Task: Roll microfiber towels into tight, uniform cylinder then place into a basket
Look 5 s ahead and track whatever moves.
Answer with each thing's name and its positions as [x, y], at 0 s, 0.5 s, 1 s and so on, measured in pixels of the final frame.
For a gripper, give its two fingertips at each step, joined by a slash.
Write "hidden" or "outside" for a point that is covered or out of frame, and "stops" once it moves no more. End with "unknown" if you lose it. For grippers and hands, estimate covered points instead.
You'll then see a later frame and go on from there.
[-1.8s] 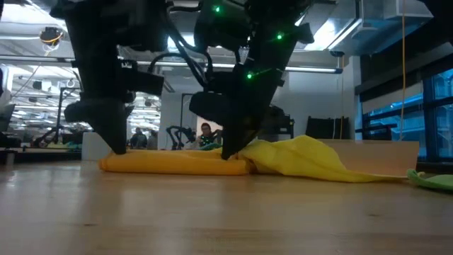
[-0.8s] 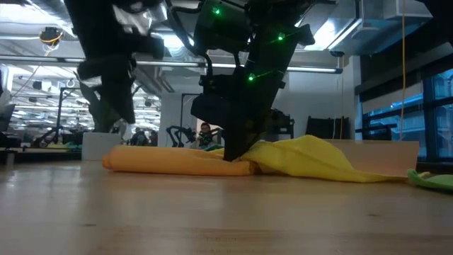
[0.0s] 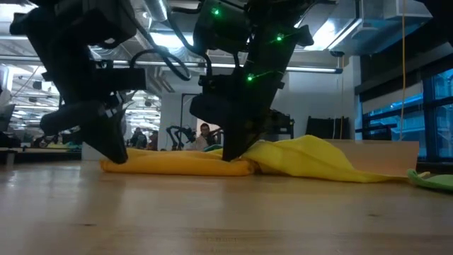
robot's left gripper: [122, 161]/[121, 163] [117, 166]/[116, 168] [114, 168]/[113, 170] stops
robot's right gripper: [227, 165]/[227, 165] [223, 159]/[224, 159] [211, 131]/[214, 130] [224, 129]/[225, 129] [228, 153]/[229, 152] [226, 160]/[228, 159] [221, 160]/[229, 157] [204, 120]/[214, 118] [201, 155]/[203, 146] [186, 150]/[190, 143] [182, 151]/[188, 140]

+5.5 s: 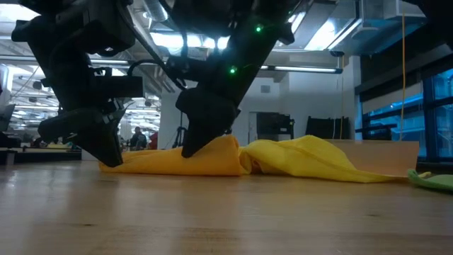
orange towel: [176, 159] [175, 160] [174, 161] [174, 161] [174, 161] [174, 161] [173, 161] [171, 161] [166, 155] [168, 153] [170, 151]
robot's left gripper: [112, 170]/[110, 172] [112, 170]/[110, 172] [112, 170]/[111, 172] [112, 170]/[111, 172] [113, 169]/[112, 171] [113, 169]/[112, 171] [115, 156]/[113, 157] [101, 131]/[99, 131] [85, 104]/[81, 104] [80, 102]/[76, 102] [80, 102]/[76, 102]
robot's right gripper: [185, 158]/[194, 149] [185, 175]/[194, 167] [187, 187]/[195, 181] [191, 185]/[192, 185] [191, 185]/[192, 184] [191, 184]/[192, 183] [190, 184]/[192, 183] [186, 179]/[187, 178] [172, 160]/[173, 160] [169, 156]/[171, 156] [172, 154]/[174, 154]

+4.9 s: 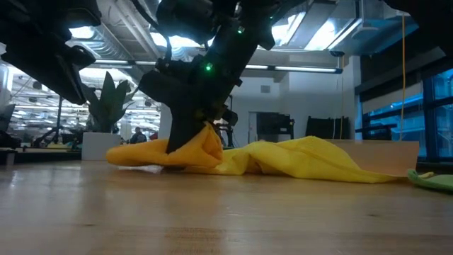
orange towel: [169, 152] [172, 149] [204, 128] [255, 108] [298, 106] [319, 119] [320, 139] [319, 148] [319, 152] [321, 152] hidden
peach plastic basket: [358, 159] [358, 159] [358, 159] [358, 159] [358, 159] [358, 159] [357, 158] [354, 155] [343, 149] [337, 147] [338, 150]
robot's left gripper: [80, 102]/[76, 102] [80, 103]/[76, 102] [80, 102]/[77, 102] [104, 92]/[102, 91] [113, 86]/[112, 86] [112, 86]/[110, 86] stops
robot's right gripper: [170, 155]/[172, 155] [173, 152]/[175, 152] [194, 115]/[196, 115] [254, 105]/[256, 104] [300, 103]/[302, 102] [321, 123]/[323, 122] [314, 140]/[315, 139] [311, 155]/[312, 154] [307, 157]/[310, 156] [306, 159]/[313, 156] [302, 154]/[310, 151]

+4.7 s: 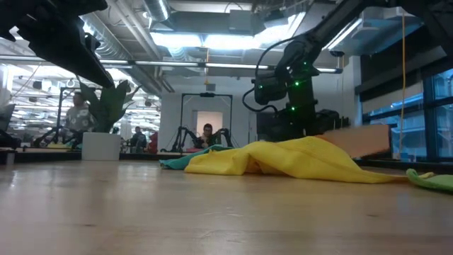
peach plastic basket: [336, 147] [340, 151] [343, 156] [345, 157] [345, 157] [345, 157] [340, 157] stops
robot's left gripper: [109, 85]/[108, 85] [110, 85]/[108, 85] [110, 85]/[108, 85] [110, 85]/[108, 85] [110, 85]/[108, 85] [110, 85]/[108, 85] [110, 85]/[108, 85] [109, 85]/[108, 85] [120, 87]/[119, 87] [137, 90]/[137, 89] [148, 104]/[148, 104]
robot's right gripper: [304, 158]/[311, 154] [306, 149]/[313, 146] [326, 130]/[333, 124] [339, 142]/[346, 136] [328, 150]/[336, 146] [323, 153]/[331, 150] [308, 154]/[316, 152] [308, 132]/[315, 131] [292, 92]/[300, 92] [272, 55]/[280, 58] [246, 68]/[251, 72]

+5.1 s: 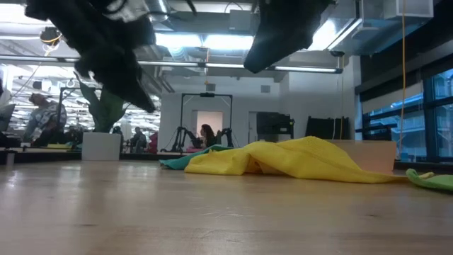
yellow towel: [294, 161] [294, 161] [293, 161] [286, 161] [269, 162] [271, 163] stops
teal towel: [211, 159] [211, 159] [208, 159] [186, 161] [135, 165] [118, 167] [101, 169] [91, 170] stops
robot's left gripper: [154, 114]/[153, 114] [171, 152]/[171, 153] [171, 168]/[171, 169] [143, 176]/[143, 177] [70, 173]/[67, 174] [9, 179]/[0, 180] outside outside outside outside outside
robot's right gripper: [246, 69]/[251, 72] [247, 64]/[252, 67] [247, 64]/[252, 67] [248, 65]/[253, 68] [247, 115]/[252, 116] [262, 158]/[265, 157] [271, 168]/[276, 167] [233, 122]/[237, 122] [196, 110]/[198, 113] [170, 151]/[174, 151] [182, 162]/[185, 163]

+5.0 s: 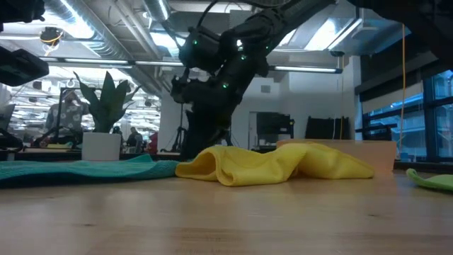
teal towel: [91, 170] [92, 170] [94, 168] [95, 167] [84, 159] [92, 147] [94, 151] [91, 147] [86, 134] [84, 130] [81, 128]
robot's right gripper: [182, 162]/[185, 163] [189, 163]/[191, 167] [189, 166]/[189, 166] [182, 151]/[182, 151] [133, 100]/[133, 100] [120, 87]/[120, 87] [125, 92]/[124, 92] [123, 90]/[123, 90] [98, 51]/[98, 51] [93, 49]/[93, 49] [92, 46]/[92, 46]

